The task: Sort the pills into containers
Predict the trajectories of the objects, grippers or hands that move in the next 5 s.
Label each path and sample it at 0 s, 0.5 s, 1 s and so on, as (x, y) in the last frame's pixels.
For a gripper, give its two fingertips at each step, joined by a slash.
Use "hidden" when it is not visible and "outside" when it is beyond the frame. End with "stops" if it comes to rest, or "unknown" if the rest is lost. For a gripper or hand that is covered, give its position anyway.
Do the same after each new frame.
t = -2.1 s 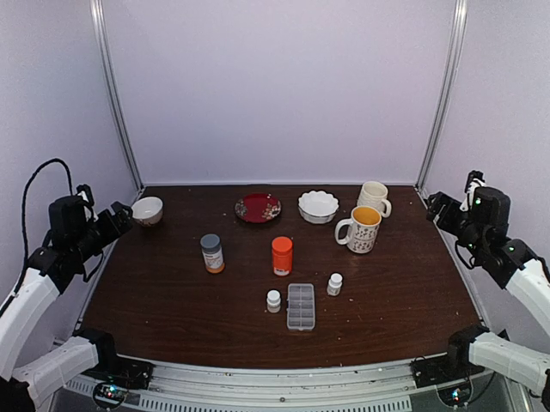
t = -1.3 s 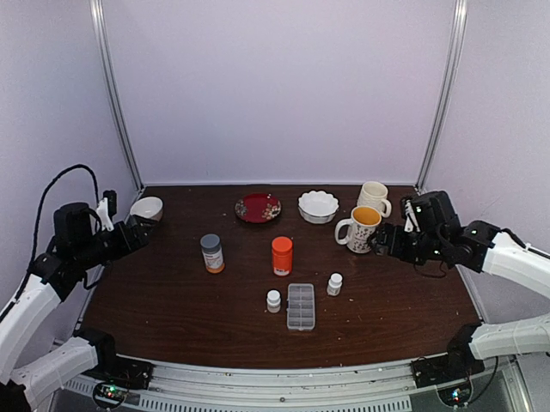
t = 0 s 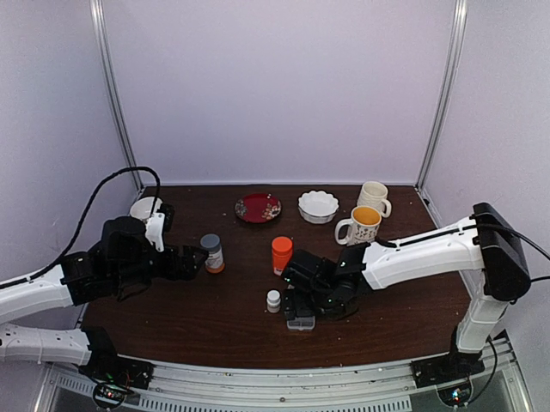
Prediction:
clear plastic pill organizer: (301, 306) (301, 306) (302, 297) (288, 277) (261, 265) (247, 258) (241, 258) (235, 256) (227, 253) stops
robot's left gripper: (179, 249)/(207, 253) (176, 247)/(204, 251) (173, 249)/(202, 254) (202, 245)/(225, 251) (232, 230)/(241, 235) (239, 225)/(237, 229) (237, 226)/(233, 229) (224, 223)/(233, 221) (213, 234)/(229, 230) stops
robot's right gripper: (287, 310)/(322, 307) (287, 317)/(319, 313) (293, 313)/(319, 309) (282, 292)/(306, 287) (254, 280)/(268, 274) (244, 275)/(253, 268) (237, 272)/(246, 266) (243, 266)/(267, 255) (231, 253)/(258, 243) (225, 257)/(247, 248) (229, 254)/(239, 250)

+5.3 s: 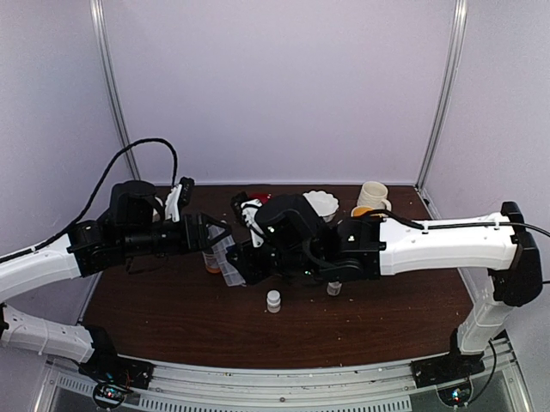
clear plastic pill organizer: (225, 252) (229, 251) (230, 251) (230, 251) (233, 251) (235, 251) (235, 250) (236, 249) (240, 249) (246, 249) (251, 248)
robot's left gripper: (214, 234)/(229, 230) (218, 230)/(232, 227) (217, 232)/(231, 229) (217, 233)/(230, 230) (218, 233)/(232, 230) (225, 230)/(236, 228) (225, 226)/(236, 225) (225, 227)/(237, 226) (226, 229)/(238, 227) (237, 220)/(244, 219) (242, 223)/(248, 223)
robot's right gripper: (228, 257)/(237, 253) (229, 252)/(240, 249) (219, 243)/(238, 237) (224, 254)/(238, 248) (228, 254)/(236, 251) (229, 254)/(242, 250) (230, 252)/(251, 245) (235, 247)/(256, 239) (260, 243)/(278, 236) (259, 253)/(274, 248) (253, 248)/(259, 246)

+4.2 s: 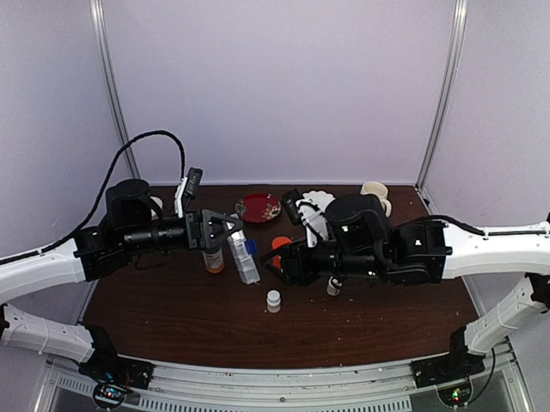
clear plastic pill organizer: (242, 249) (248, 248) (252, 248) (252, 248) (251, 245) (251, 245) (252, 245) (254, 245) (254, 245) (254, 245) (261, 248)
robot's left gripper: (231, 226)/(241, 224) (241, 223)/(248, 222) (242, 223)/(248, 222) (241, 223)/(249, 221) (241, 225)/(250, 222) (240, 225)/(250, 223) (241, 225)/(250, 223) (245, 221)/(251, 219) stops
robot's right gripper: (262, 258)/(281, 251) (253, 249)/(264, 245) (256, 246)/(257, 246) (253, 247)/(269, 242) (234, 252)/(258, 241) (257, 243)/(273, 237) (257, 247)/(274, 242) (252, 240)/(263, 238) (255, 241)/(258, 240) (257, 241)/(261, 240) (261, 241)/(261, 241)

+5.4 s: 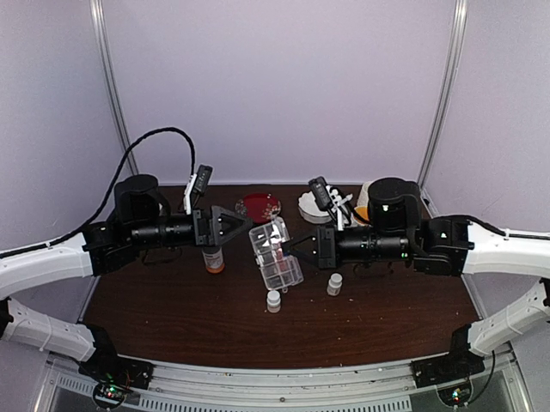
clear plastic pill organizer: (276, 253) (308, 288) (316, 303) (315, 310) (314, 313) (316, 314) (320, 316) stops
robot's left gripper: (237, 225)/(252, 222) (258, 260)/(274, 261) (277, 278)/(291, 282) (298, 284)/(311, 288) (299, 292)/(307, 294) (295, 295)/(302, 299) stops
robot's right gripper: (285, 246)/(286, 246) (320, 281)/(321, 281) (322, 298)/(322, 298) (324, 301)/(324, 302) (327, 302)/(327, 302) (331, 300)/(332, 300) (351, 310)/(359, 310) (349, 301)/(367, 299) (334, 309)/(356, 305) (347, 314)/(368, 308) (344, 318)/(366, 311)

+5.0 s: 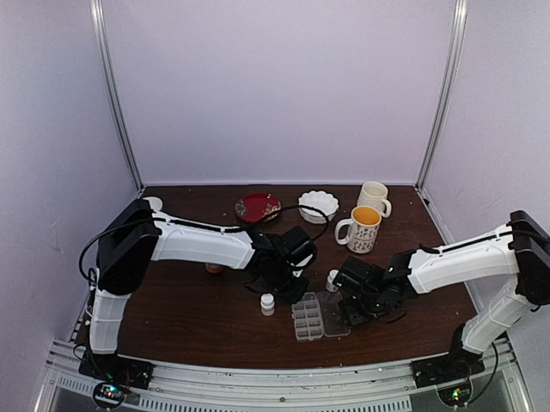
small white pill bottle: (333, 281) (333, 281) (333, 281) (333, 281) (333, 281) (333, 281) (332, 280) (328, 276) (316, 264) stops
robot's left gripper: (293, 296)/(299, 299) (294, 293)/(303, 298) (291, 268)/(310, 277) (251, 248)/(281, 262) (227, 250)/(255, 262) (239, 257)/(265, 270) (251, 270)/(273, 283) (258, 277)/(278, 289) (262, 284)/(281, 297) (260, 289)/(279, 301) (262, 295)/(275, 304)
robot's right gripper: (344, 318)/(366, 311) (342, 306)/(364, 300) (339, 294)/(360, 289) (335, 271)/(356, 266) (331, 267)/(351, 261) (329, 278)/(346, 273) (330, 276)/(342, 272) (328, 272)/(337, 269) (314, 258)/(322, 255) (308, 262)/(324, 255) (310, 244)/(328, 238)

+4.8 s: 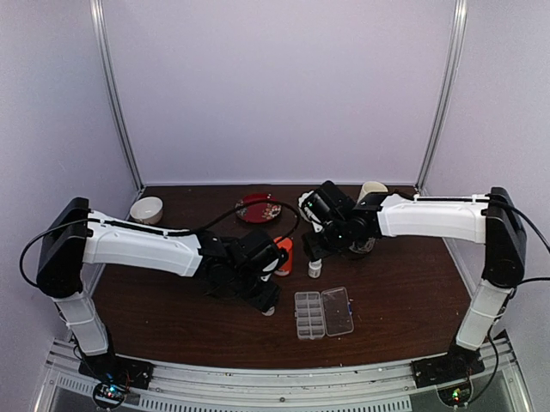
small white pill bottle: (267, 304) (266, 303) (266, 297) (266, 297) (266, 297) hidden hidden hidden (253, 306) stops
robot's left gripper: (261, 293)/(276, 303) (265, 294)/(273, 299) (260, 285)/(274, 293) (235, 284)/(261, 296) (193, 286)/(218, 291) (186, 281)/(209, 285) (185, 281)/(208, 285) (186, 279)/(209, 284) (200, 262)/(222, 284) (219, 273)/(243, 293) (235, 296)/(260, 314)
robot's right gripper: (307, 250)/(324, 244) (312, 247)/(329, 242) (314, 260)/(331, 254) (295, 279)/(311, 270) (261, 290)/(278, 280) (261, 295)/(275, 286) (261, 295)/(274, 287) (262, 290)/(271, 284) (262, 261)/(273, 256) (278, 276)/(290, 271) (293, 272)/(306, 268)

